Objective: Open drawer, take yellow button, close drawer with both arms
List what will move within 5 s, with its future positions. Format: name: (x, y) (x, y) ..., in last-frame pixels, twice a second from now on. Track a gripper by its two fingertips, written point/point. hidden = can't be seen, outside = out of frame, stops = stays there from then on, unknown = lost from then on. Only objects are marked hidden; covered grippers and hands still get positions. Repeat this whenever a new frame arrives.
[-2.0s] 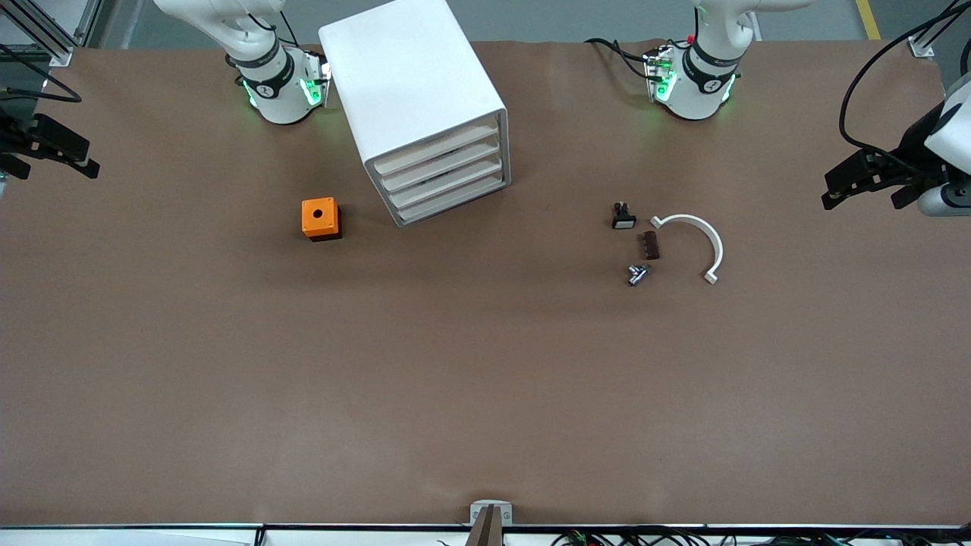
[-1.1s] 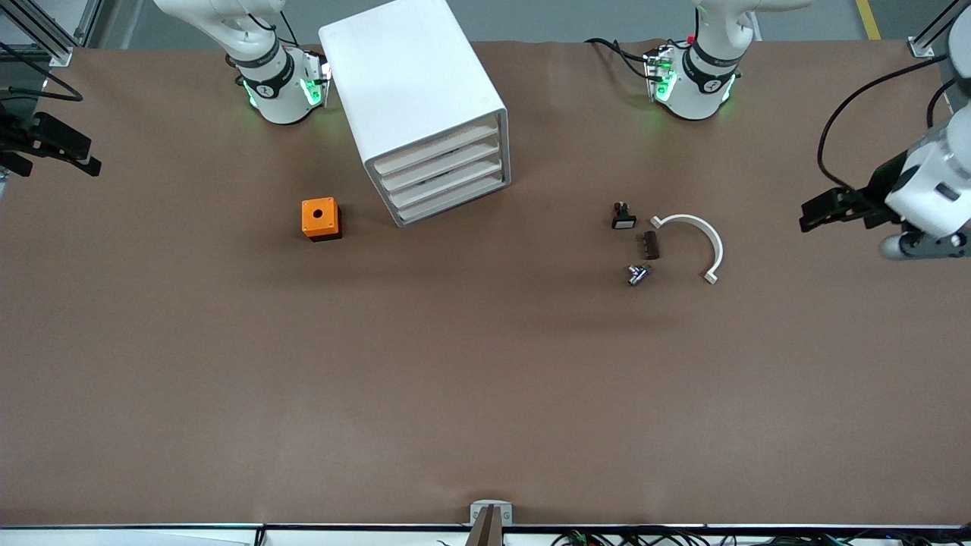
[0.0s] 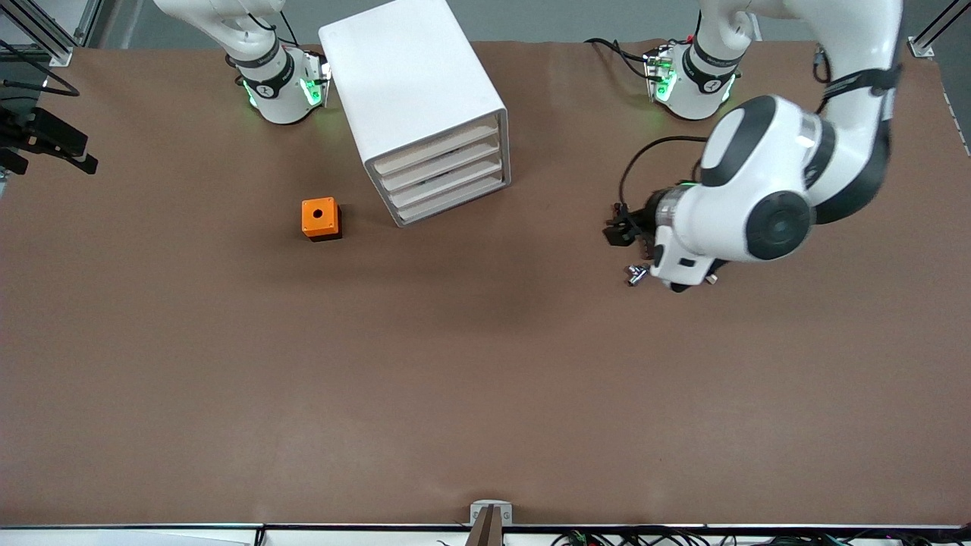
white cabinet drawer: (420, 97) (420, 97) (420, 97) (420, 97) (420, 97) (420, 97) (423, 105) (431, 123) (441, 145) (451, 170) (453, 175)
yellow push button with dark body: hidden hidden hidden hidden hidden hidden hidden hidden (452, 169) (463, 191) (463, 196)
robot's left gripper: (613, 225)/(655, 198) (533, 222)/(553, 179) (501, 201)/(504, 166) (480, 176)/(480, 155) (467, 155)/(467, 135) (457, 131)/(457, 119) (457, 129)/(457, 124) (463, 142)/(463, 138) (481, 173)/(480, 169) (499, 197)/(498, 192) (502, 204)/(502, 194)
robot's right gripper: (28, 169)/(94, 168) (36, 182)/(100, 182) (72, 235)/(129, 236) (86, 240)/(142, 243) (135, 230)/(189, 243) (181, 220)/(232, 240) (258, 203)/(305, 229) (326, 190)/(368, 219) (376, 182)/(414, 212) (418, 164)/(452, 195) (443, 159)/(476, 188)

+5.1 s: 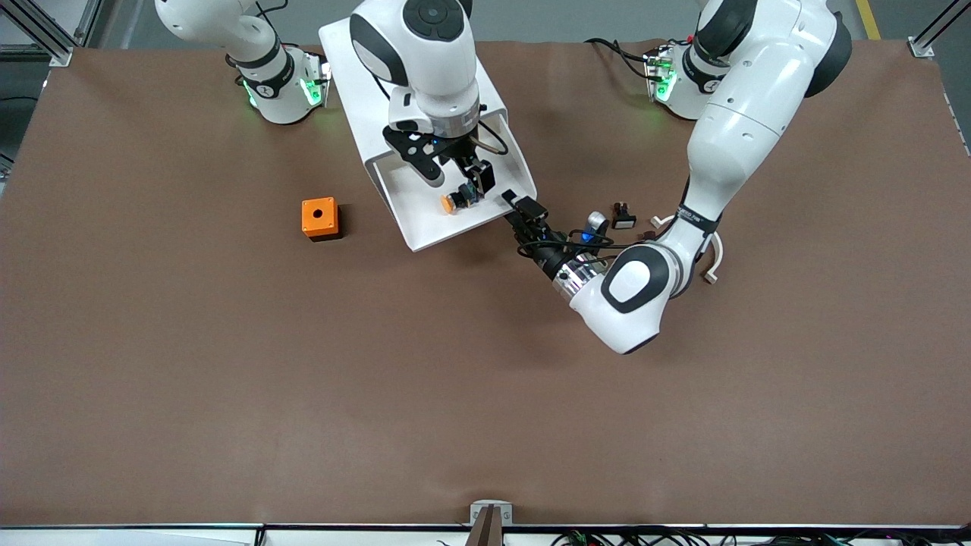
white cabinet drawer: (454, 176) (454, 176) (454, 176) (454, 176) (454, 176) (454, 176) (454, 176) (452, 173) (445, 158) (433, 133) (427, 115)
yellow push button with dark body: (463, 197) (463, 199) (463, 199) (463, 200) (433, 215) (326, 259) (197, 307) (149, 328) (156, 335) (168, 341) (171, 343)
robot's left gripper: (504, 209)/(504, 193) (511, 228)/(519, 202) (516, 236)/(534, 203) (526, 267)/(555, 230) (537, 303)/(569, 269) (517, 294)/(555, 269) (495, 279)/(535, 258) (463, 248)/(506, 231) (442, 222)/(484, 205) (429, 203)/(470, 186) (419, 182)/(457, 162)
robot's right gripper: (446, 163)/(478, 192) (452, 175)/(482, 204) (453, 178)/(481, 206) (462, 191)/(474, 204) (444, 197)/(457, 212) (335, 246)/(353, 258) (182, 289)/(202, 296) (147, 324)/(166, 326) (159, 323)/(176, 324) (165, 334)/(181, 334) (170, 335)/(188, 336)

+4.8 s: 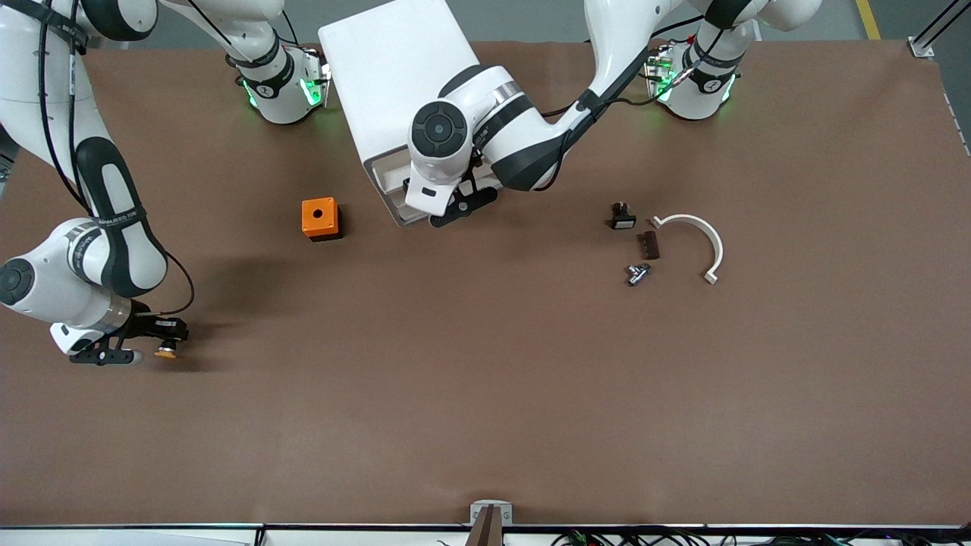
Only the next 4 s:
white cabinet drawer: (428, 120) (425, 109) (422, 100) stops
robot's left gripper: (422, 190)/(461, 171) (416, 173)/(454, 153) (419, 181)/(456, 160) (485, 248)/(527, 224) (632, 228)/(685, 218) (712, 230)/(767, 223) (782, 194)/(840, 197) (831, 180)/(893, 182) (828, 178)/(893, 180)
robot's right gripper: (166, 335)/(183, 335) (164, 335)/(196, 336) (145, 320)/(185, 319) (109, 275)/(160, 275) (68, 229)/(126, 227) (61, 228)/(120, 226) (48, 228)/(109, 226) (35, 204)/(99, 201) (30, 151)/(93, 149)

